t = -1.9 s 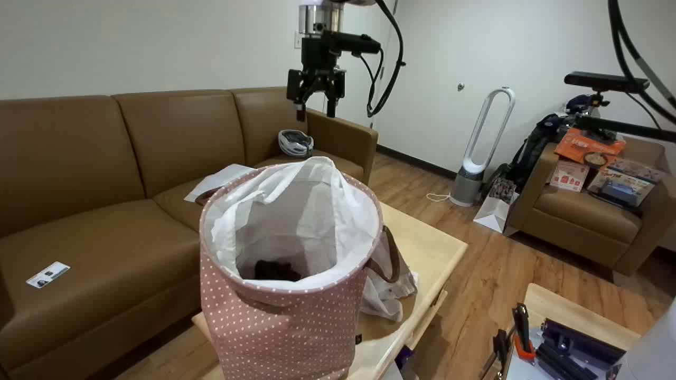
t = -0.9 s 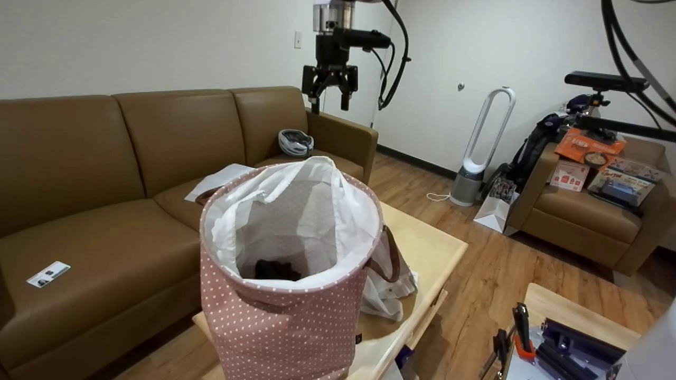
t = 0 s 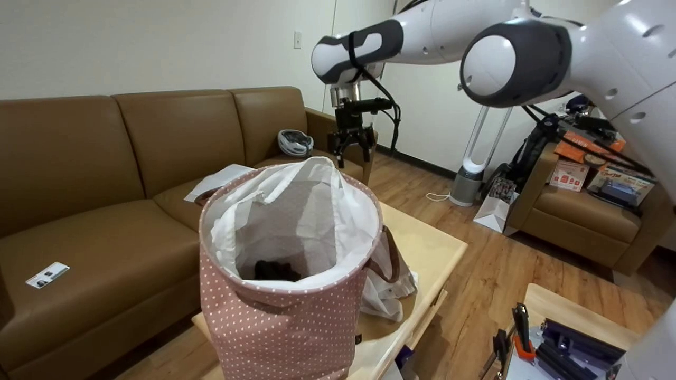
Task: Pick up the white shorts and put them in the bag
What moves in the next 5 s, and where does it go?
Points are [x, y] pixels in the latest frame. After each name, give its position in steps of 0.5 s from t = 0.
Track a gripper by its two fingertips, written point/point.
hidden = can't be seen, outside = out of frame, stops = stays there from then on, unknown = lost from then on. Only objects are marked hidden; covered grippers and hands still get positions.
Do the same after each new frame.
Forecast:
white shorts: [365, 269] [365, 269] [365, 269] [365, 269] [365, 269] [369, 259] [371, 238] [363, 181] [353, 134] [353, 128] [354, 75]
gripper: [367, 162]/[344, 168] [375, 181]/[351, 185] [383, 200]/[359, 204] [387, 215]/[364, 220] [380, 230]/[368, 233] [378, 223]/[377, 223] [377, 185]/[375, 185] [373, 122]/[372, 122] [369, 66]/[368, 66] [369, 63]/[368, 63] outside

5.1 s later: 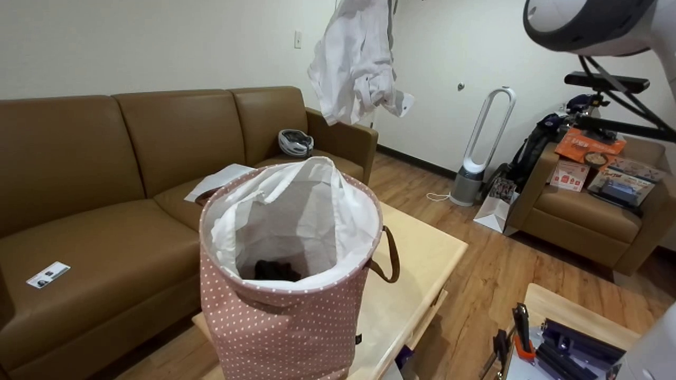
white shorts: [355, 61] [340, 38] [330, 36] [294, 33] [296, 58] [282, 65] [275, 53] [302, 67] [305, 64] [326, 85] [295, 178]

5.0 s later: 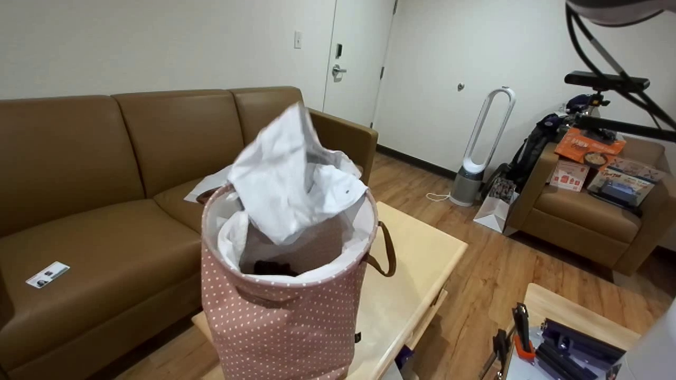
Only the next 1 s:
white shorts: [295, 178] [295, 194] [295, 195]

